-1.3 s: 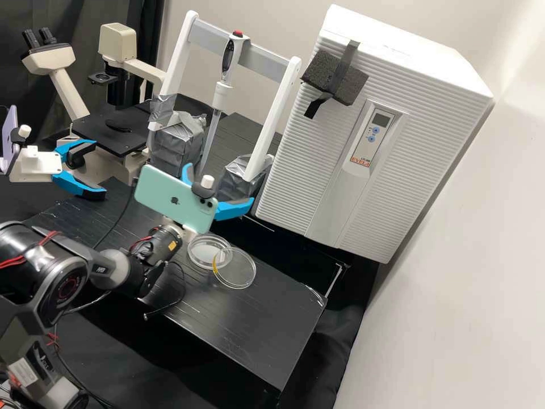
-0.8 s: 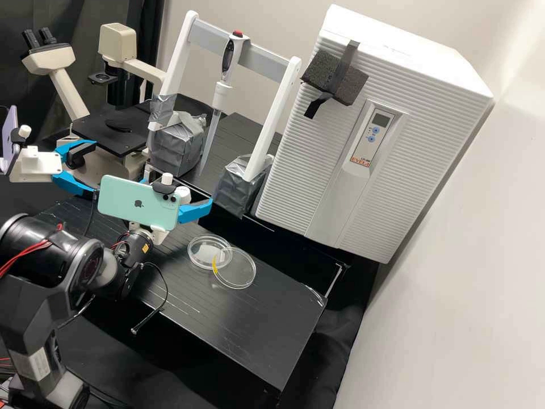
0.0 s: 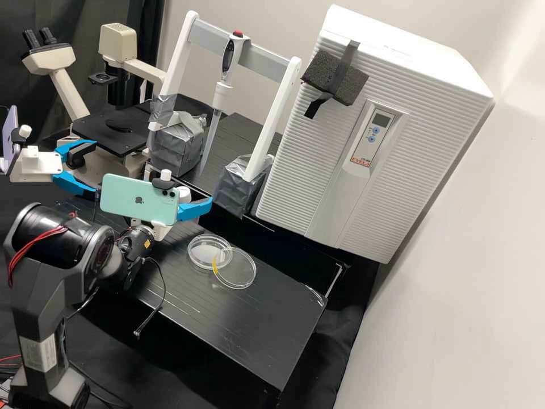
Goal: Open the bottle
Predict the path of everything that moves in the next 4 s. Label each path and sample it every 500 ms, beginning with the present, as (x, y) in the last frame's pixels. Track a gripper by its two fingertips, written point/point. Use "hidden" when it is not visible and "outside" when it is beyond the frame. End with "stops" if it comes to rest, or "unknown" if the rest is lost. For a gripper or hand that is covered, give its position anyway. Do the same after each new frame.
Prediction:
small bottle with white cap: (179, 207) (179, 207) (179, 207) (179, 207) (179, 207) (179, 206) (178, 200) (177, 195) (170, 193)
robot's right gripper: (209, 199)/(145, 181) (192, 190)/(173, 186) (194, 192)/(175, 187) (194, 192)/(175, 187) (192, 191)/(173, 186) (192, 191)/(173, 186) (191, 188)/(172, 183) (190, 180)/(170, 175) (176, 181)/(156, 176)

